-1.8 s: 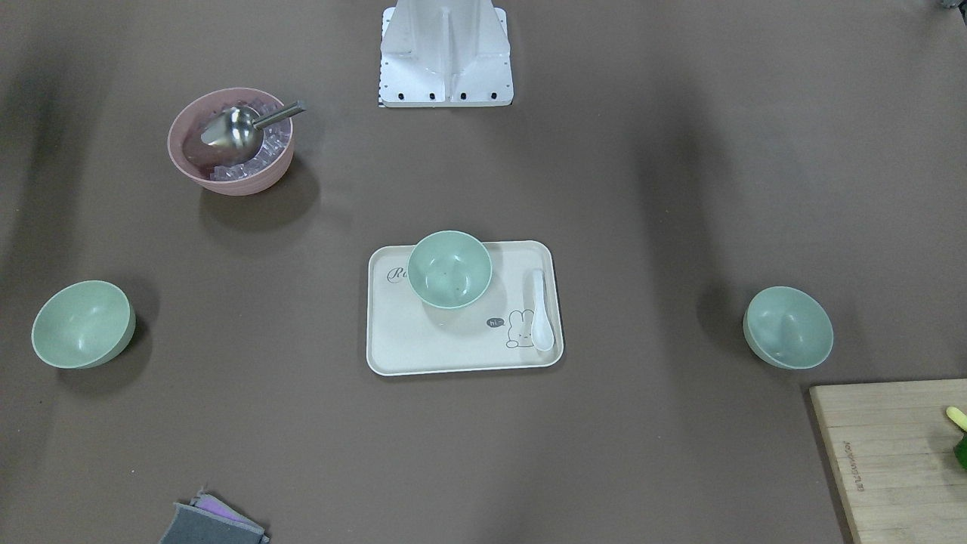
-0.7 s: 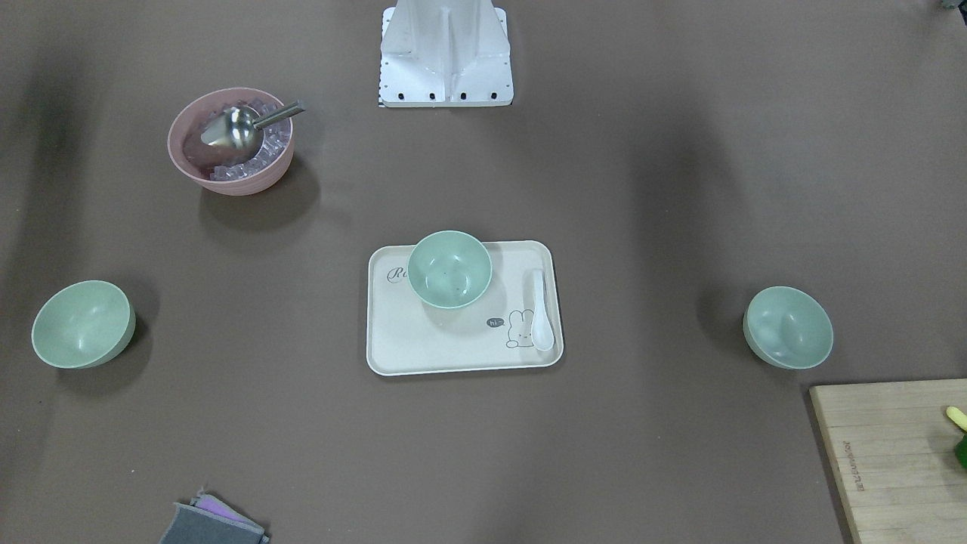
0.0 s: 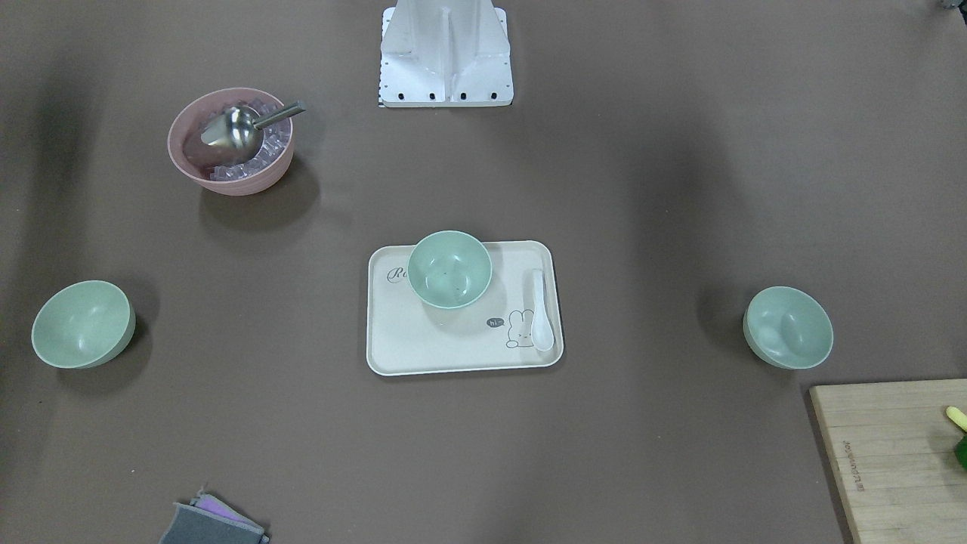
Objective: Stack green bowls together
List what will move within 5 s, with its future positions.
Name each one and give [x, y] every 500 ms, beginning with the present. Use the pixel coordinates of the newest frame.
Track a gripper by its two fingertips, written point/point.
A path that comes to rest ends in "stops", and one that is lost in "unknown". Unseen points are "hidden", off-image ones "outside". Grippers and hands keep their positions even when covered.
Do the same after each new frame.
green bowl: [789, 328] [789, 328] [789, 328] [789, 328] [789, 328] [787, 327] [785, 327] [749, 318] [673, 302] [598, 285] [518, 266]
robot's left gripper: outside outside [965, 308]/[904, 286] [898, 315]/[842, 303] [870, 321]/[816, 312] [848, 335]/[802, 327] [829, 337]/[807, 333] [822, 336]/[811, 333] [796, 330]/[794, 330] [691, 301]/[689, 301] [552, 263]/[550, 263]

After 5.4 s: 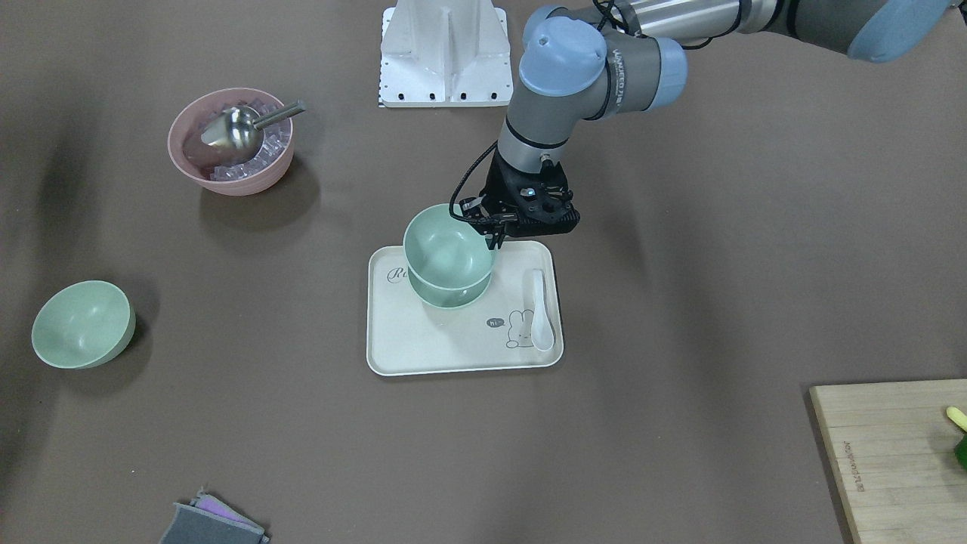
green bowl: [449, 249] [447, 255] [449, 261] [451, 268] stops
robot's left gripper: [497, 244]/[494, 244] [492, 247]/[490, 248] [494, 254]/[492, 254] [493, 264]/[491, 264] [494, 265]/[491, 265] [493, 264]/[490, 264] [498, 262]/[479, 264] [537, 249]/[486, 250] [700, 242]/[638, 235] outside/[928, 232] outside
robot's right gripper: outside outside outside outside outside outside outside outside outside [15, 270]/outside [41, 307]/outside

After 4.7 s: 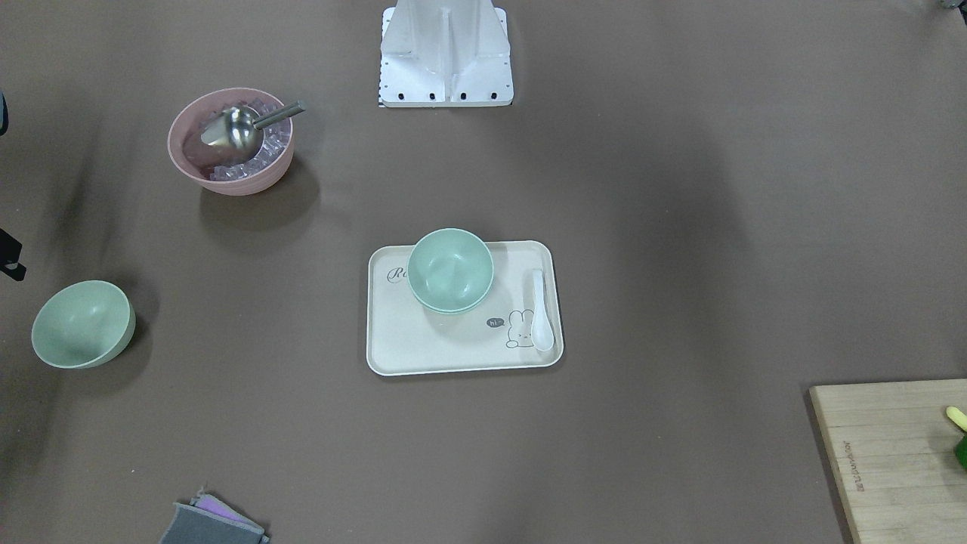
green bowl: [83, 325] [83, 325] [84, 324] [85, 321] [101, 321] [147, 330] [292, 299] [383, 277] [449, 260] stops
robot's right gripper: [22, 279]/outside [51, 317]/[5, 321] [55, 320]/[16, 323] [50, 323]/[30, 325] [52, 327]/[49, 328] [98, 334]/[95, 334] [249, 295]/[246, 295] [375, 260]/[372, 259] [409, 253]/[406, 252] stops

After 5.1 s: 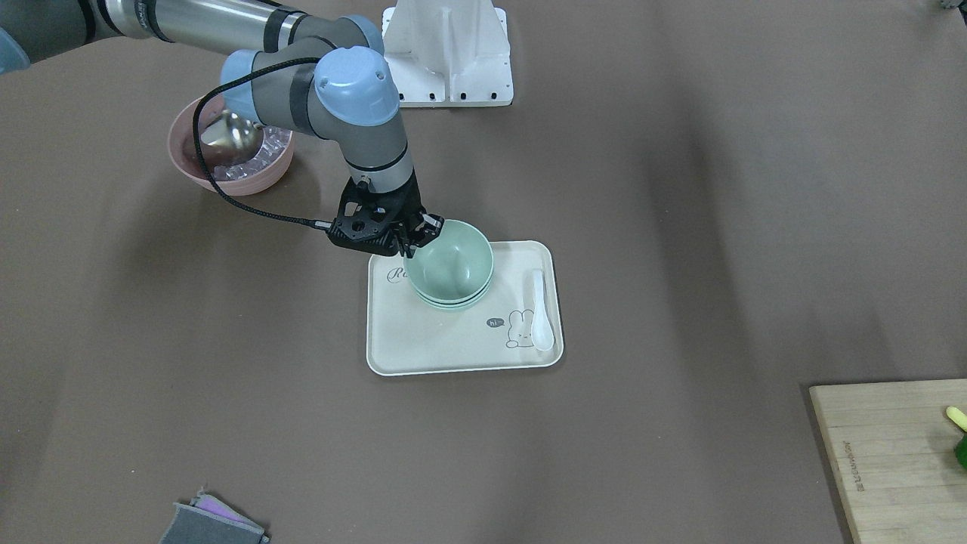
robot's right gripper: [410, 254]/[407, 253] [410, 254]/[407, 254] [409, 257]/[406, 256] [412, 259]/[410, 258] [427, 265]/[391, 260] [356, 295]/[296, 288] [134, 299]/[61, 303] outside outside outside outside

